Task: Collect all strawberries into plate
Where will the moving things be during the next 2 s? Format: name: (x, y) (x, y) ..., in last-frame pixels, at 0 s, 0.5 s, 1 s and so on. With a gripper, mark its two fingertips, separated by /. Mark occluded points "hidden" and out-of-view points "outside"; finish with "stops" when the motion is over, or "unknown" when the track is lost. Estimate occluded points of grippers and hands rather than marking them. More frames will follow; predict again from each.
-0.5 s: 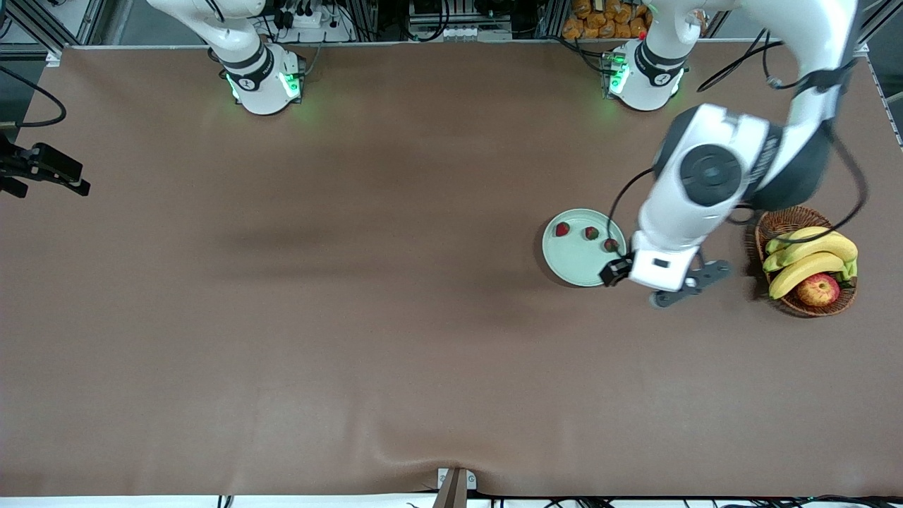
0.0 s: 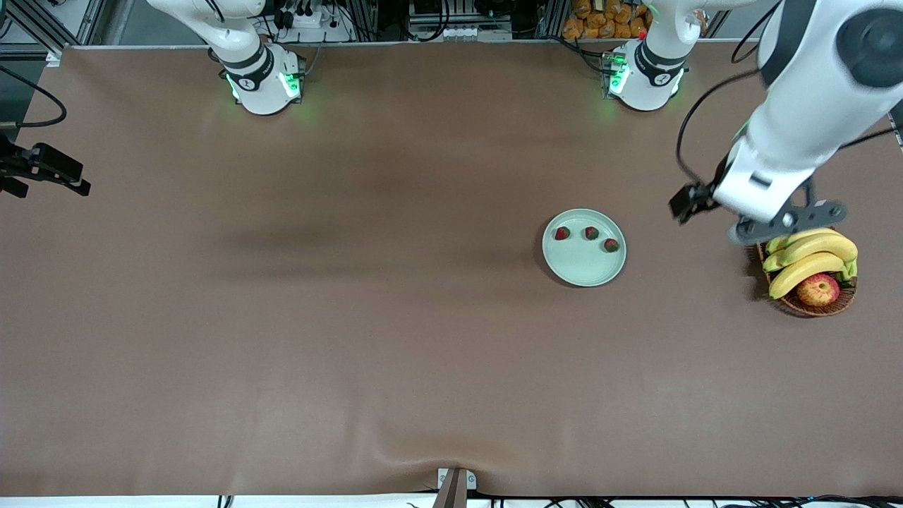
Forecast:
robot's left gripper: (681, 222)/(736, 210) (716, 159)/(779, 159) (730, 154)/(793, 155) (742, 153)/(805, 156) (735, 152)/(797, 156)

